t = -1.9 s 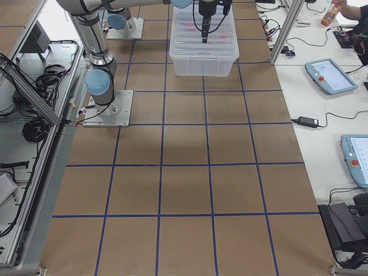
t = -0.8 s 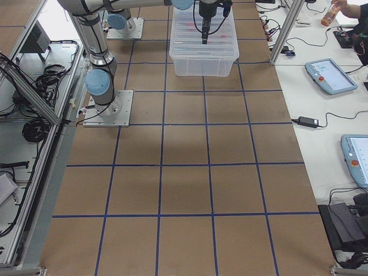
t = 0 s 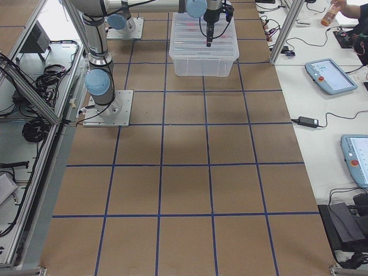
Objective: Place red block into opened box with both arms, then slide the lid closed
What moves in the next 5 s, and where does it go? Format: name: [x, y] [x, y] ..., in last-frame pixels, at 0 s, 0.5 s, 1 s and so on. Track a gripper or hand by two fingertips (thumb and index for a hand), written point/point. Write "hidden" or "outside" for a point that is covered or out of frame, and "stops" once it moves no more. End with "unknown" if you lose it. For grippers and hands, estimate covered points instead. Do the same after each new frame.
clear plastic box lid: [204, 28] [204, 28] [204, 28] [204, 30] [205, 32] [205, 35] [205, 39] [206, 43] [206, 45] [206, 47] [206, 49]
robot's left gripper: outside outside outside outside outside outside outside outside outside/[201, 5] [203, 5]/[201, 10] [202, 7]/[201, 9]
robot's right gripper: [210, 36]/[209, 47] [210, 50]/[210, 60] [209, 55]/[209, 64] [209, 58]/[209, 67] [211, 62]/[210, 71] [212, 66]/[211, 75] [214, 71]/[213, 80] [216, 76]/[214, 86] [217, 80]/[215, 90] [217, 77]/[215, 88] [214, 54]/[213, 66]

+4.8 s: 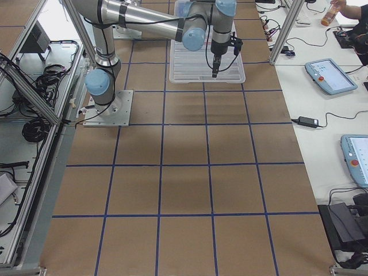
robot's left gripper: [203, 7]/[201, 10] outside/[203, 2] outside outside [202, 7]/[202, 10] [203, 14]/[203, 17] [203, 21]/[203, 23] [204, 21]/[204, 25] [208, 3]/[208, 10] outside outside
robot's right gripper: [216, 64]/[214, 76] [208, 38]/[207, 51] [208, 32]/[207, 44] [210, 32]/[210, 44] [210, 32]/[209, 44] [209, 32]/[209, 45] [209, 32]/[209, 44] [209, 32]/[209, 45] [209, 32]/[209, 45] [210, 34]/[209, 46] [213, 56]/[214, 69]

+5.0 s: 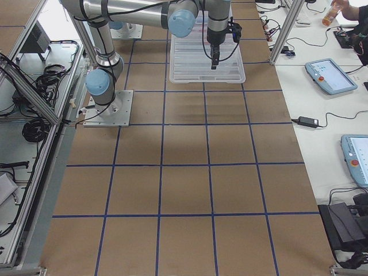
clear plastic box lid: [206, 49] [206, 49] [206, 49] [206, 49] [206, 44] [205, 39] [205, 33] [204, 30] stops
human hand: [336, 5]/[333, 2] [334, 10]/[329, 9] [332, 11]/[326, 13] stops
robot's right gripper: [213, 55]/[214, 68] [207, 74]/[207, 88] [202, 87]/[203, 100] [203, 86]/[203, 99] [204, 82]/[203, 95] [204, 75]/[204, 88] [203, 65]/[204, 77] [202, 60]/[202, 72] [203, 59]/[203, 70] [202, 44]/[203, 55] [201, 34]/[201, 46]

